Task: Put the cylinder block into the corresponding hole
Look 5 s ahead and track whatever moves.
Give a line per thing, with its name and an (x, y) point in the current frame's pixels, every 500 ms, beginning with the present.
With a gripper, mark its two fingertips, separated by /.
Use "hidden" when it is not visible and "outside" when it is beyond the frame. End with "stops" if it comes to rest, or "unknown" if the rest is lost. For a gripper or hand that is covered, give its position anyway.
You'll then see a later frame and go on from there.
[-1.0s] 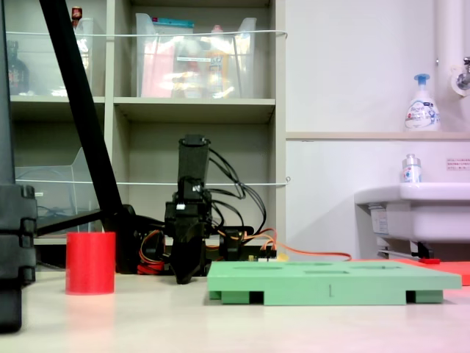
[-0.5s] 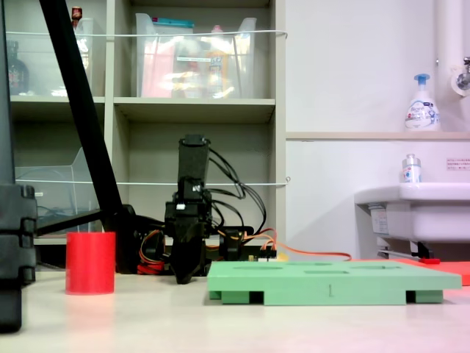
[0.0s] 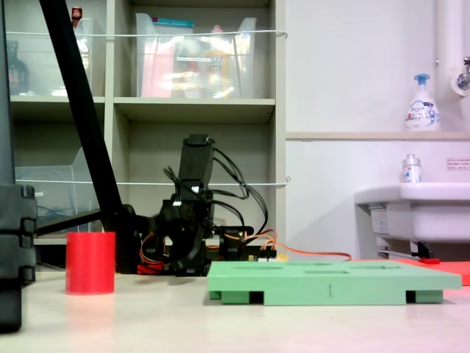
red cylinder block: (90, 263) (90, 263) (90, 263) (87, 263) (80, 263) (107, 243) (157, 208) (223, 190) (258, 217) (259, 241) (260, 247)
black robot gripper: (168, 265)/(173, 268) (116, 212)/(123, 222) (100, 220)/(126, 231) (80, 229)/(115, 237) (56, 239)/(96, 241) (76, 224)/(122, 223) (126, 191)/(177, 191) (197, 174)/(252, 173) (231, 203)/(288, 199) (232, 214)/(290, 225) (217, 213)/(283, 222)

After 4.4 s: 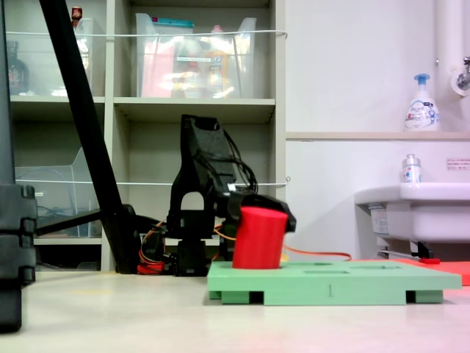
red cylinder block: (259, 240) (260, 246) (260, 252) (261, 254) (261, 254) (264, 254) (264, 254) (260, 256) (259, 262) stops
black robot gripper: (235, 215)/(291, 225) (220, 213)/(285, 223) (206, 211)/(279, 221) (205, 229)/(285, 245) (208, 249)/(293, 263) (235, 252)/(295, 258) (235, 250)/(293, 257) (234, 240)/(286, 246) (227, 205)/(258, 208) (165, 204)/(170, 208) (183, 281)/(185, 283)

